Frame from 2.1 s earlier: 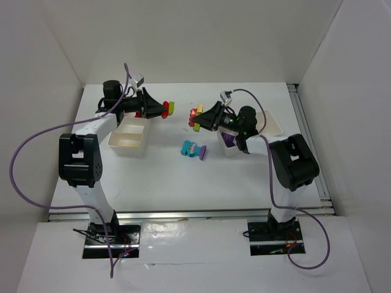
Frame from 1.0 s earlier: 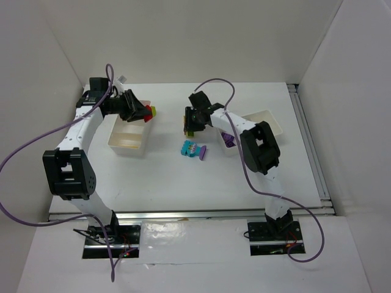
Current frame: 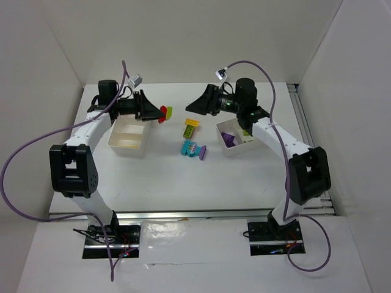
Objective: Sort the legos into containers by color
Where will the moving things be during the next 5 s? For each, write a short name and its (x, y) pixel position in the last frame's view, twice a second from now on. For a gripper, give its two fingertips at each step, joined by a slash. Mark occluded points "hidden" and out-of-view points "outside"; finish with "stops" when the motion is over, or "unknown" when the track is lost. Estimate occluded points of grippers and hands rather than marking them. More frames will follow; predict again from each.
red rounded brick: (162, 114) (168, 116) (171, 116) (164, 108) (155, 104) (142, 107) (135, 110) (132, 112) hidden (133, 114) (133, 114)
small lime green brick: (169, 113) (174, 115) (177, 115) (206, 115) (229, 119) (240, 130) (245, 134) (243, 132) hidden (243, 131) (243, 131)
robot's left gripper: (163, 117)/(164, 115) (172, 119)/(172, 118) (172, 119)/(172, 117) (165, 113)/(165, 111) (148, 108)/(153, 105) (137, 109)/(143, 106) (133, 108)/(139, 105) (124, 109)/(139, 100) (153, 111)/(170, 109) (181, 130)/(197, 133) (181, 130)/(193, 133)
robot's right gripper: (186, 108)/(193, 109) (178, 115)/(182, 116) (176, 115)/(178, 115) (197, 112)/(201, 113) (240, 118)/(247, 120) (245, 126)/(252, 128) (242, 123)/(258, 128) (237, 120)/(254, 125) (195, 129)/(209, 128) (241, 107)/(257, 111) (246, 113)/(261, 119)

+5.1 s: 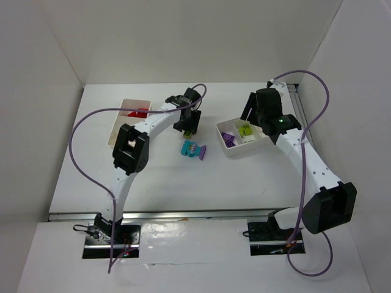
long lime green brick: (189, 131) (190, 127) (187, 109) (189, 108) (189, 108) (175, 103) (156, 93) (161, 96) (171, 96) (225, 102) (246, 122)
yellow brick: hidden (195, 117) (191, 99) (195, 96) (194, 96) (192, 99) (188, 102) (178, 125) (183, 131) stops
red rectangular brick: hidden (194, 126) (193, 109) (196, 107) (195, 107) (193, 110) (190, 112) (182, 132) (183, 137) stops
robot's left gripper: (182, 131)/(193, 133) (188, 128)/(193, 129) (185, 112)/(187, 111) (189, 111)/(190, 110) (188, 112)/(189, 111) (169, 104)/(169, 102) (154, 97)/(156, 95) (160, 99)/(162, 97) (170, 98)/(172, 96) (226, 106)/(229, 105) (241, 125)/(244, 123)
robot's right gripper: (246, 113)/(261, 119) (241, 115)/(256, 120) (212, 113)/(222, 115) (200, 111)/(206, 112) (194, 108)/(196, 109) (194, 112)/(196, 113) (187, 109)/(191, 110) (180, 135)/(186, 135) (183, 129)/(195, 129) (253, 107)/(267, 112) (270, 110)/(285, 118)

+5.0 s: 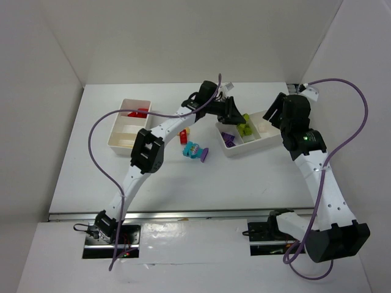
long lime green brick: (246, 122) (250, 132) stops
yellow brick: (183, 131) (183, 131) (183, 131) hidden hidden hidden (182, 113) (194, 107) (192, 105) (190, 108) (183, 115)
red rectangular brick: (183, 137) (183, 137) (183, 137) (183, 137) (182, 136) (180, 128) (178, 120) (187, 115) (185, 113) (183, 115) (177, 122)
robot's left gripper: (241, 124)/(244, 122) (240, 126)/(250, 120) (183, 113)/(199, 109) (176, 142)/(192, 141) (174, 138)/(186, 136) (178, 135)/(184, 135) (175, 119)/(180, 118) (185, 116)/(187, 115) (184, 113)/(184, 113) (182, 116)/(184, 115) (175, 122)/(178, 121)
robot's right gripper: (270, 110)/(284, 118) (271, 111)/(285, 119) (254, 115)/(268, 120) (247, 117)/(260, 122) (245, 118)/(258, 123) (242, 117)/(255, 122) (220, 115)/(231, 118) (202, 108)/(210, 110) (201, 103)/(208, 105) (193, 108)/(201, 109) (184, 113)/(194, 116)

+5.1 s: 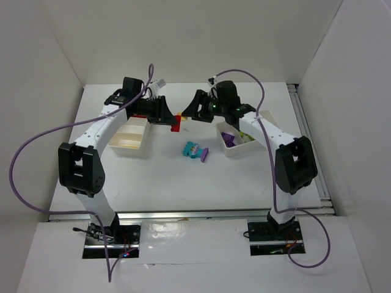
yellow brick: (182, 117) (182, 122) (182, 123) (185, 131) (191, 133) (194, 131) (171, 126) (138, 129) (133, 137) (133, 142) (133, 143)
red rectangular brick: (176, 123) (175, 128) (173, 128) (161, 120) (140, 108) (135, 111) (136, 112) (136, 112) (136, 112) (136, 112) hidden
robot's left gripper: (174, 124)/(177, 123) (172, 129)/(176, 128) (171, 128)/(175, 128) (161, 122)/(165, 121) (134, 105)/(139, 103) (128, 108)/(142, 101) (123, 100)/(137, 92) (101, 118)/(115, 107) (95, 121)/(110, 109) (101, 116)/(114, 106) (165, 130)/(180, 130)
robot's right gripper: (182, 114)/(192, 118) (179, 120)/(185, 122) (179, 120)/(181, 121) (185, 129)/(187, 130) (190, 130)/(193, 131) (193, 128)/(195, 129) (169, 123)/(171, 123) (132, 129)/(134, 128) (128, 133)/(132, 132) (144, 132)/(148, 131) (198, 123)/(205, 123)

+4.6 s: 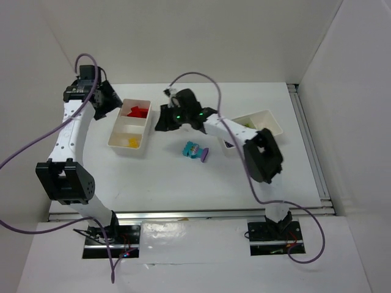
purple rounded brick: (204, 155) (204, 155) (204, 155) (204, 155) hidden hidden hidden hidden hidden (230, 141) hidden
robot's left gripper: (106, 115)/(121, 106) (169, 134)/(184, 134) (171, 147)/(187, 146) (170, 147)/(185, 145) (167, 150)/(183, 148) (173, 150)/(183, 143) (178, 144)/(185, 138) (168, 144)/(179, 138) (169, 145)/(182, 140) (164, 136)/(179, 131) (155, 132)/(170, 127)
robot's right gripper: (155, 129)/(159, 127) (200, 129)/(208, 129) (195, 154)/(207, 153) (200, 159)/(208, 158) (202, 155)/(205, 154) (202, 151)/(205, 151) (201, 150)/(203, 149) (209, 140)/(212, 140) (230, 130)/(236, 131) (202, 137)/(213, 135) (192, 155)/(202, 147)

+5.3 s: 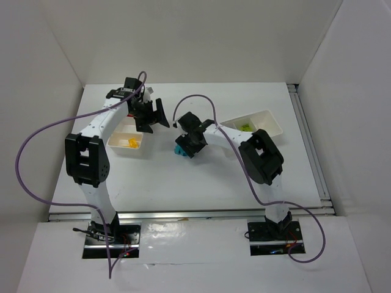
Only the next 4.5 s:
teal printed brick stack: (183, 150) (180, 146) (179, 144) (183, 139) (186, 131) (186, 128) (186, 128) (182, 125) (161, 117) (128, 107)
robot's left gripper: (153, 132)/(169, 126) (152, 132)/(167, 126) (147, 131)/(162, 125) (157, 131)/(170, 124) (172, 130)/(180, 123) (167, 127)/(175, 118) (178, 127)/(184, 120) (182, 126)/(185, 124) (164, 120)/(168, 117) (121, 108)/(127, 104)
robot's right gripper: (191, 155)/(200, 146) (187, 152)/(193, 145) (185, 151)/(189, 147) (190, 142)/(195, 138) (191, 138)/(197, 134) (191, 140)/(197, 136) (191, 140)/(197, 136) (191, 140)/(197, 136) (192, 142)/(198, 138) (153, 132)/(158, 128)

